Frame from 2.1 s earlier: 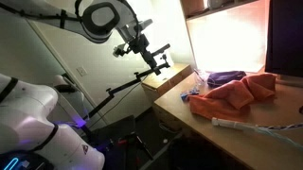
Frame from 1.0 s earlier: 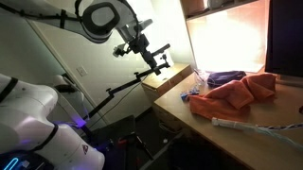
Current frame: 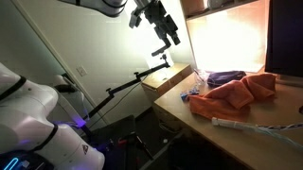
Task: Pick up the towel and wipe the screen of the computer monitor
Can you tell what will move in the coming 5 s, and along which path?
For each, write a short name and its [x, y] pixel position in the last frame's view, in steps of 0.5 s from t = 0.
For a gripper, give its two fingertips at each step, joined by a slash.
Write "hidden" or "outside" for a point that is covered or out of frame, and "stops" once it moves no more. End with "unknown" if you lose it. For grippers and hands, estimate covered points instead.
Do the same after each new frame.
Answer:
gripper: [179, 44]/[170, 46] [196, 37]/[184, 43] [204, 48]/[191, 53] [209, 58]/[195, 61] [210, 58]/[195, 62] [214, 74]/[199, 75] [217, 80]/[202, 81] [217, 87]/[202, 87] [226, 81]/[211, 82] [230, 79]/[214, 82] [234, 85]/[217, 88]

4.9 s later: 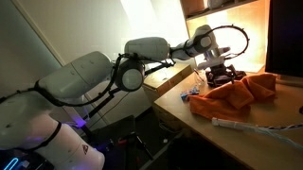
gripper: [233, 83]/[217, 86] [233, 87]/[217, 90] [235, 84]/[219, 87] [234, 81]/[218, 85] [234, 81]/[218, 85] [234, 81]/[218, 85] [235, 80]/[219, 84] [234, 82]/[219, 86] [235, 84]/[219, 88] [236, 87]/[219, 91] [235, 88]/[219, 92]

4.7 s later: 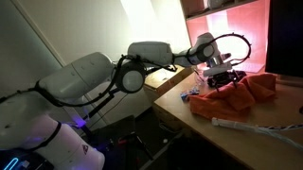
gripper: [236, 87]/[219, 91] [235, 89]/[219, 93] [234, 90]/[218, 94] [234, 90]/[218, 94] [234, 92]/[218, 95] [233, 94]/[217, 97] [234, 94]/[218, 97] [231, 98]/[224, 99] [228, 99]/[228, 99] [234, 94]/[227, 96] [241, 85]/[226, 91]

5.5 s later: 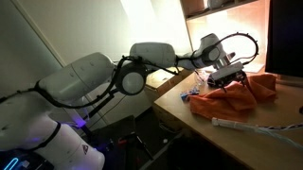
gripper: [243, 86]/[227, 92] [245, 87]/[228, 93] [240, 86]/[225, 93] [239, 89]/[224, 95] [235, 95]/[220, 100] [235, 95]/[220, 100] [237, 93]/[221, 98] [237, 87]/[222, 93] [239, 81]/[226, 90] [237, 87]/[225, 95] [237, 94]/[226, 101]

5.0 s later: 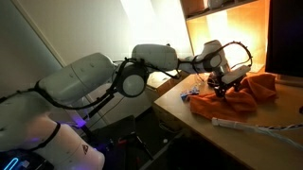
orange towel: [234, 99] [234, 99] [235, 97] [237, 95] [236, 97] [233, 98] [232, 100] [232, 101] [232, 101] [231, 98] [234, 87]
gripper: [237, 94]/[226, 101] [234, 99]/[228, 102] [232, 93]/[231, 94] [236, 83]/[235, 84] [234, 90]/[232, 91] [228, 97]/[227, 97] [226, 94]/[225, 95] [226, 95]/[224, 96] [226, 95]/[224, 96] [226, 86]/[225, 87] [232, 67]/[231, 68]

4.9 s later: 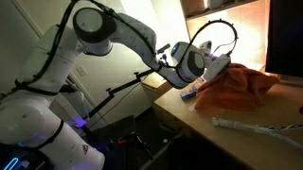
orange towel: [234, 88] [235, 77] [235, 63] [233, 49] [237, 50] [241, 60] [241, 64] [241, 62] [247, 45] [254, 28] [257, 29]
gripper: [231, 68]/[230, 70] [235, 57]/[234, 58] [235, 40]/[234, 41] [230, 25]/[229, 26] [235, 23]/[234, 24] [246, 37]/[245, 38] [245, 37]/[244, 38] [246, 34]/[245, 36] outside/[246, 1] outside outside

